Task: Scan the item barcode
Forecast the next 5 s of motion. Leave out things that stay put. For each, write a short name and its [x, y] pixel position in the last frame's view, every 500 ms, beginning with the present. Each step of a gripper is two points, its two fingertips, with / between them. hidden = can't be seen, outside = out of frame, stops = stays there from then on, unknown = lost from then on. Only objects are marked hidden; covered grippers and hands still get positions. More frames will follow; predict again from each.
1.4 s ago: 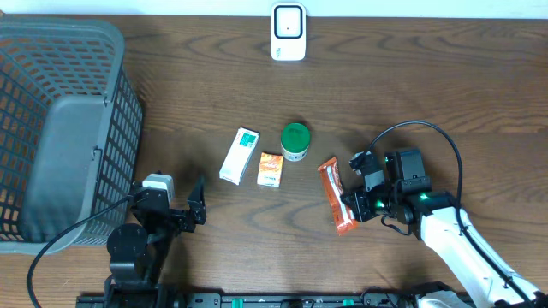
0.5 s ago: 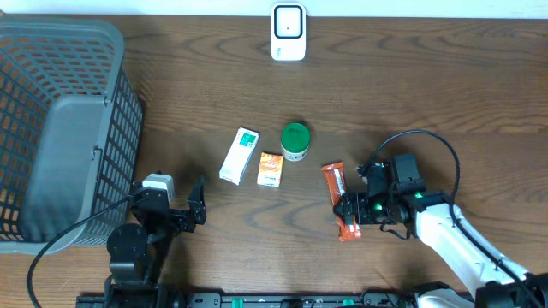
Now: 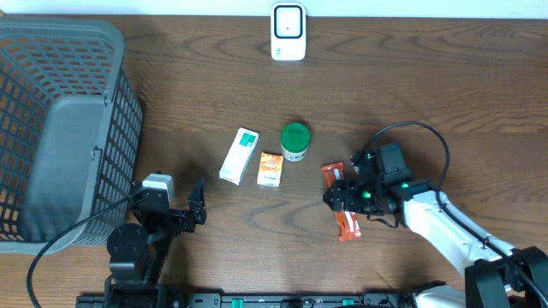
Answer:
orange-red snack bar: [341, 201] [338, 197] [334, 193] [326, 197] [326, 196] [326, 196] [326, 202] [327, 208] [315, 195] [307, 182] [297, 159]
robot's right gripper: [325, 200]/[353, 204] [340, 204]/[349, 205] [334, 192]/[334, 192] [303, 201]/[335, 189] [304, 209]/[338, 199] [312, 202]/[340, 202] [325, 209]/[325, 209] [326, 210]/[326, 210] [321, 199]/[321, 199] [314, 193]/[314, 193] [313, 176]/[313, 176]

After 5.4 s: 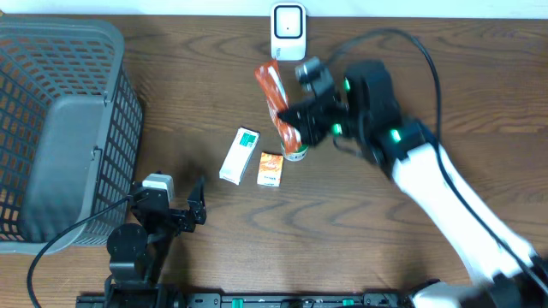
orange-red snack bar: [279, 106] [289, 54] [276, 22] [282, 25] [288, 27] [282, 27] [274, 26] [275, 26] [274, 26] [273, 35] [294, 23]
robot's right gripper: [278, 113]/[278, 113] [289, 60]/[289, 60] [274, 20]/[274, 20] [276, 38]/[276, 38] [292, 28]/[292, 28] [273, 32]/[273, 32] [273, 29]/[273, 29] [274, 32]/[274, 32] [273, 30]/[273, 30] [271, 44]/[271, 44] [282, 31]/[282, 31]

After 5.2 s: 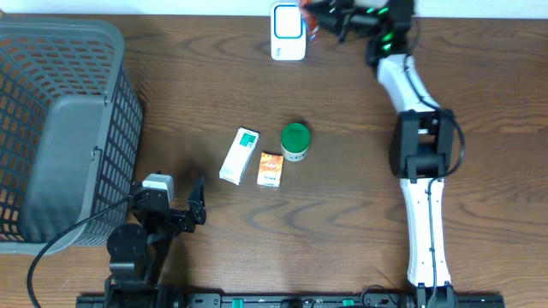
orange-red snack bar: [308, 12] [310, 6] [297, 2] [299, 11] [456, 56] [515, 142] hidden [527, 171] stops
robot's right gripper: [306, 8]/[306, 8] outside outside outside [489, 47]/[489, 47] [520, 136]/[524, 139] [485, 107]/[524, 131] [292, 95]/[334, 100] [271, 124]/[310, 130] [278, 127]/[318, 132] [283, 140]/[321, 144]

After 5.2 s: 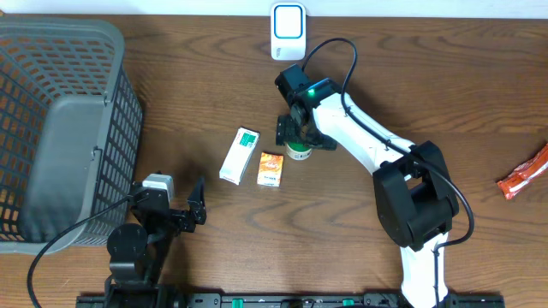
white jar with green lid: [300, 141] [299, 141] [301, 143] [305, 131] hidden hidden hidden hidden hidden [446, 75] [481, 131]
robot's right gripper: [285, 140]/[320, 144] [282, 145]/[315, 148] [288, 147]/[312, 150] [290, 133]/[317, 134] [293, 107]/[322, 109] [274, 34]/[303, 29] [275, 5]/outside [276, 17]/[300, 10] [286, 30]/[309, 21] [413, 52]/[446, 53] [474, 123]/[499, 137]

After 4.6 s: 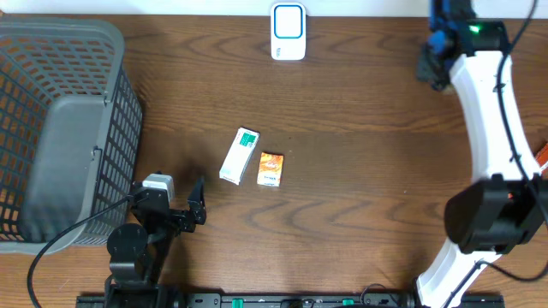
white jar with green lid: [446, 75] [490, 145] [500, 151] stops
small orange and white packet: [270, 169] [270, 169] [270, 169] [270, 169] [270, 169] hidden hidden hidden [295, 173] stops
robot's right gripper: [431, 67]/[462, 71] [482, 129]/[511, 147] [504, 123]/[538, 152] [371, 61]/[420, 47] [280, 158]/[299, 127] [266, 180]/[279, 146] [269, 184]/[277, 160] [294, 185]/[303, 162] [293, 190]/[306, 154] [263, 159]/[263, 159] [279, 180]/[279, 180]

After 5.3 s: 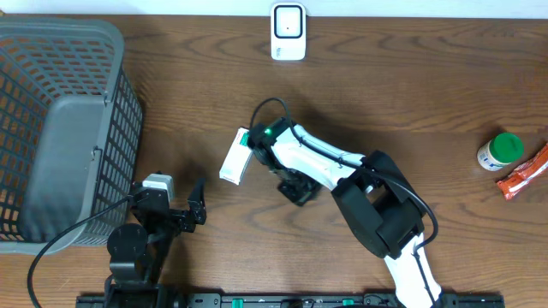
robot's right gripper: [314, 197]/[314, 197] [301, 192]/[321, 175] [282, 167]/[322, 160] [293, 163]/[332, 158] [298, 171]/[329, 167] [302, 172]/[324, 167] [294, 168]/[329, 161] [295, 167]/[330, 159] [297, 165]/[327, 159] [294, 167]/[325, 161] [297, 167]/[322, 161]

